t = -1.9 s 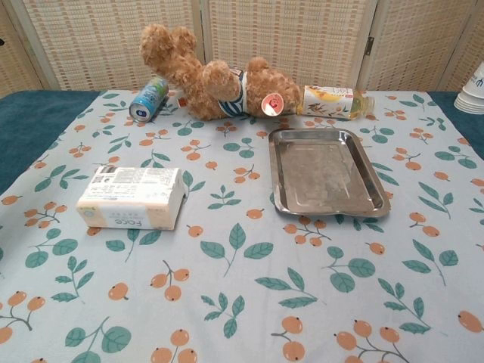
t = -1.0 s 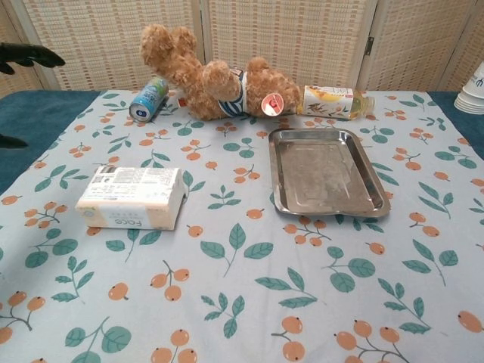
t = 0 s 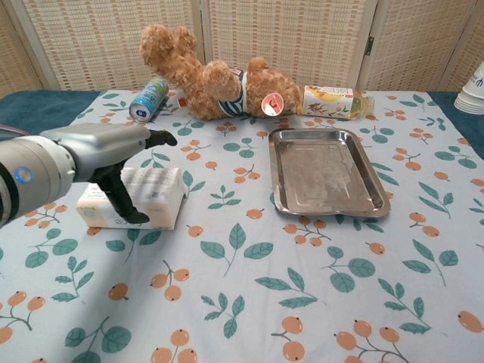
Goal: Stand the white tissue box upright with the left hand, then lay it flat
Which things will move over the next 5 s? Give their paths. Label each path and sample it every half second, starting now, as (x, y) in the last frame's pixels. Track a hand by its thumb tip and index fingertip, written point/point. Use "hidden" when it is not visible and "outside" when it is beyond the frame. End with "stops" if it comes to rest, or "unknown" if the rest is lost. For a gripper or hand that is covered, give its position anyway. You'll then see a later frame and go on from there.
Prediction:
white tissue box: (132, 197) (132, 197) (132, 197) (132, 197) (132, 196) (138, 179) (173, 126) (179, 110) (157, 138) (157, 147) (154, 147)
five-fingered robot hand: (147, 219)/(175, 143) (152, 218)/(172, 147) (157, 221)/(172, 152) (164, 230)/(180, 162) (166, 222)/(185, 163) (167, 200)/(184, 153) (194, 125)/(188, 81) (193, 95)/(174, 57) (167, 123)/(149, 92) (166, 135)/(141, 92) (162, 123)/(134, 70)

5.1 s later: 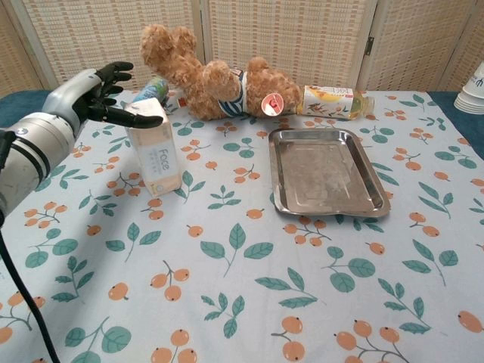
white tissue box: (154, 147) (154, 147) (154, 147) (154, 147) (154, 147) (154, 147) (154, 147) (154, 147) (152, 146) (152, 143) (181, 125)
five-fingered robot hand: (162, 120)/(133, 66) (154, 106)/(140, 37) (132, 151)/(150, 88) (149, 136)/(163, 75) (163, 137)/(172, 79) (165, 145)/(175, 88) (164, 141)/(170, 85) (157, 144)/(164, 90) (149, 144)/(158, 94) (147, 142)/(154, 98) (175, 122)/(178, 78)

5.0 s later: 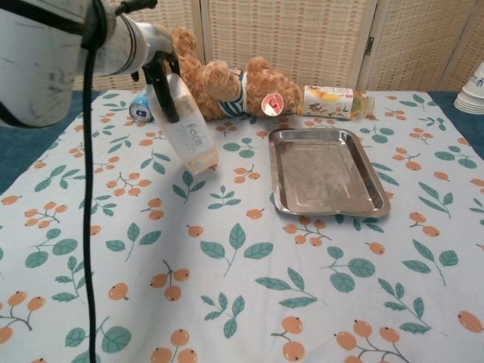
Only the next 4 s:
white tissue box: (181, 125) (212, 55) (159, 90) (149, 127) (147, 144) (143, 155) (139, 161) (134, 163) (128, 170)
five-fingered robot hand: (175, 122)/(178, 78) (188, 61)/(179, 16) (138, 103)/(126, 59) (128, 141)/(121, 97) (125, 158)/(121, 113) (121, 170)/(119, 125) (117, 176)/(112, 129) (115, 172)/(102, 113) (117, 160)/(104, 98)

